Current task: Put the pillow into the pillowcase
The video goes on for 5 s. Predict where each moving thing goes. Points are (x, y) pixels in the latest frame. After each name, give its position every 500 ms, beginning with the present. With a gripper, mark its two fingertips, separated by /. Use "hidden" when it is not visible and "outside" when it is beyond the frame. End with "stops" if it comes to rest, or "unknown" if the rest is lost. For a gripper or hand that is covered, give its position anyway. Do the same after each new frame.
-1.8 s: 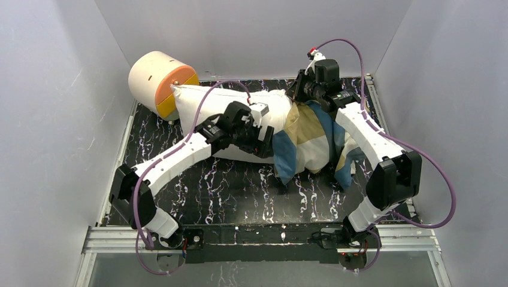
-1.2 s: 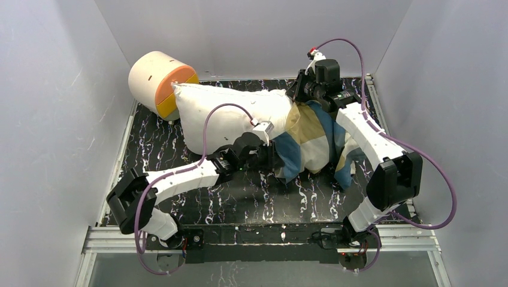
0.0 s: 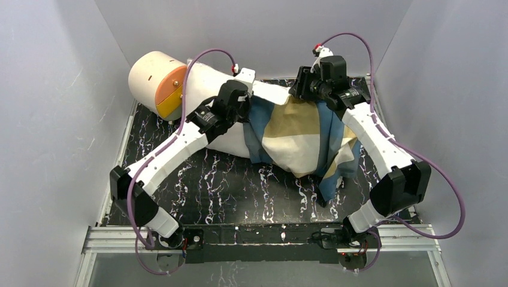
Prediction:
white pillow: (256, 119) (262, 99) (260, 101) (259, 103) (262, 105) (264, 106) (267, 109) (268, 115) (268, 118) stops
blue, tan and cream pillowcase: (302, 139) (300, 107) (302, 110) (303, 113) (303, 113) (303, 114) (305, 115) (313, 115) (317, 114) stops
robot's left gripper: (240, 107)/(245, 109) (208, 100)/(227, 103) (193, 104)/(215, 105) (202, 104)/(221, 106) (217, 108)/(219, 108) (201, 101)/(224, 105) (219, 115)/(221, 116) (230, 124)/(232, 124) (231, 126)/(233, 126) stops
robot's right gripper: (290, 91)/(301, 91) (297, 102)/(309, 104) (280, 119)/(292, 121) (275, 121)/(288, 123) (275, 121)/(289, 122) (276, 120)/(290, 121) (280, 123)/(295, 123) (278, 130)/(289, 129) (276, 129)/(276, 129) (278, 124)/(288, 124) (282, 120)/(282, 120)

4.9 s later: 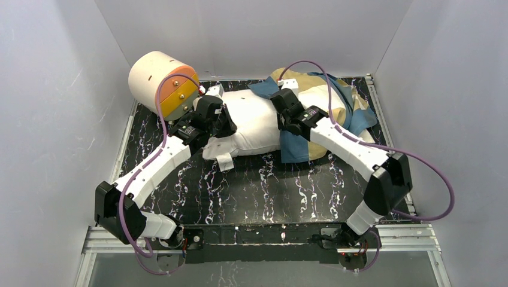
white pillow: (268, 120) (267, 125) (266, 130) (270, 134) (269, 135) (270, 135) (271, 135) (274, 133) stops
blue, tan and cream pillowcase: (319, 113) (310, 112) (303, 111) (300, 119) (300, 121) (300, 121) (300, 122) (298, 123) (295, 121) (293, 116) (292, 113)
robot's left gripper: (232, 127)/(234, 127) (239, 127)/(241, 127) (249, 141)/(250, 141) (230, 140)/(247, 141) (198, 131)/(220, 126) (201, 145)/(220, 138) (216, 140)/(218, 140) (221, 131)/(222, 131) (229, 127)/(231, 126) (233, 134)/(234, 134) (222, 149)/(239, 146)
robot's right gripper: (286, 121)/(286, 121) (248, 114)/(248, 114) (237, 118)/(237, 118) (267, 137)/(274, 136) (252, 101)/(267, 97) (237, 110)/(250, 104) (250, 109)/(250, 109) (231, 107)/(231, 107) (221, 111)/(221, 111) (217, 103)/(217, 103) (260, 125)/(273, 123)

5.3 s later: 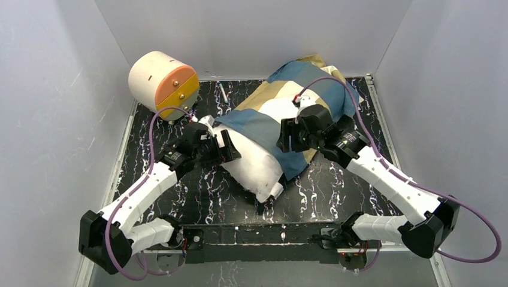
white pillow: (277, 133) (277, 133) (278, 133) (289, 140) (298, 146) (293, 145) (268, 143) (257, 144) (246, 145) stops
blue, tan and cream pillowcase: (291, 113) (291, 113) (291, 112) (302, 108) (311, 102) (305, 88) (263, 83) (256, 84) (250, 86) stops
robot's left gripper: (219, 159)/(239, 158) (217, 146)/(236, 150) (225, 146)/(240, 162) (230, 152)/(239, 176) (247, 145)/(257, 169) (252, 158)/(264, 172) (217, 154)/(238, 161) (217, 158)/(239, 162) (219, 142)/(243, 151) (219, 146)/(241, 154) (230, 148)/(232, 148)
robot's right gripper: (277, 144)/(292, 141) (284, 149)/(301, 159) (290, 146)/(292, 149) (299, 137)/(299, 137) (328, 117)/(328, 117) (272, 109)/(272, 109) (235, 114)/(236, 114) (234, 111)/(246, 111) (279, 90)/(290, 87) (272, 90)/(279, 83) (266, 93)/(266, 93)

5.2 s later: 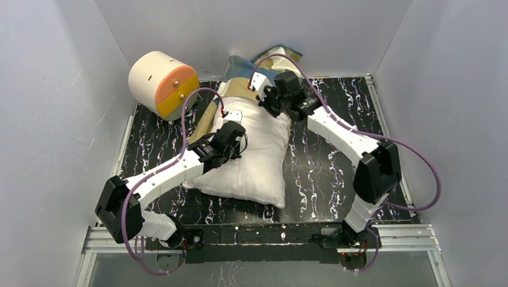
blue, tan and cream pillowcase: (255, 86) (269, 91) (293, 103) (298, 110) (295, 112) (293, 112) (292, 111) (292, 111) (292, 111) (295, 113) (303, 122)
robot's left gripper: (231, 146)/(233, 147) (232, 139)/(234, 140) (229, 140)/(240, 143) (244, 140)/(264, 154) (257, 145)/(259, 146) (255, 135)/(257, 136) (256, 136)/(257, 136) (256, 135)/(258, 135) (256, 135)/(258, 136) (257, 137)/(259, 138) (258, 141)/(262, 142)
robot's right gripper: (263, 106)/(263, 106) (267, 115)/(267, 115) (280, 130)/(284, 128) (297, 145)/(306, 143) (297, 146)/(298, 146) (296, 140)/(300, 139) (296, 137)/(301, 134) (299, 132)/(304, 129) (297, 133)/(297, 133) (284, 140)/(284, 140) (287, 156)/(290, 154)

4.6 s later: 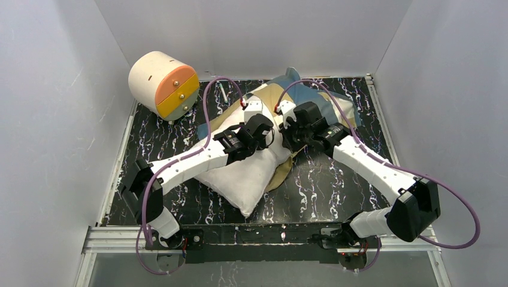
white pillow: (246, 147) (245, 150) (245, 151) (247, 151) (248, 151) (247, 152) (247, 152) (240, 152) (228, 158) (229, 170) (236, 160)
blue, tan and cream pillowcase: (295, 113) (305, 124) (306, 131) (306, 129) (307, 128) (306, 127) (301, 122) (295, 116) (290, 114) (293, 123) (296, 120)
robot's left gripper: (257, 137)/(258, 138) (253, 140)/(266, 141) (220, 116)/(243, 116) (231, 127)/(238, 127) (235, 126)/(237, 126) (234, 125)/(236, 125) (235, 123)/(237, 122) (236, 116)/(238, 116) (232, 100)/(234, 99) (218, 138)/(220, 138) (223, 126)/(225, 125)
robot's right gripper: (283, 145)/(283, 145) (287, 149)/(292, 146) (277, 97)/(288, 94) (263, 98)/(274, 91) (263, 101)/(270, 96) (264, 97)/(264, 97) (247, 103)/(247, 103) (241, 103)/(241, 103) (237, 86)/(237, 86) (227, 120)/(235, 119) (266, 114)/(278, 112)

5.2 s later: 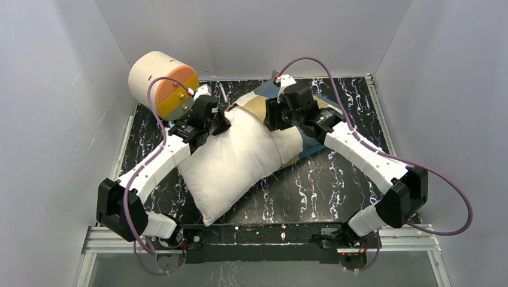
white pillow: (238, 156) (244, 148) (244, 148) (243, 149) (240, 148) (243, 142) (249, 141) (250, 142) stops
blue, tan and cream pillowcase: (297, 119) (308, 115) (308, 115) (309, 114) (308, 115) (308, 128) (312, 147) (313, 144) (318, 135) (316, 129) (316, 129)
robot's left gripper: (226, 123)/(228, 122) (237, 115)/(239, 114) (232, 111)/(243, 109) (234, 131)/(254, 130) (254, 138)/(256, 138) (251, 123)/(253, 123) (242, 135)/(254, 132) (236, 146)/(255, 146) (233, 148)/(252, 149) (234, 146)/(254, 150) (244, 148)/(252, 149)
robot's right gripper: (265, 122)/(277, 118) (278, 124)/(278, 124) (279, 125)/(284, 123) (284, 129)/(284, 129) (271, 131)/(271, 131) (255, 123)/(255, 123) (274, 135)/(278, 134) (274, 157)/(281, 158) (290, 157)/(299, 158) (298, 140)/(308, 140) (281, 153)/(293, 152)

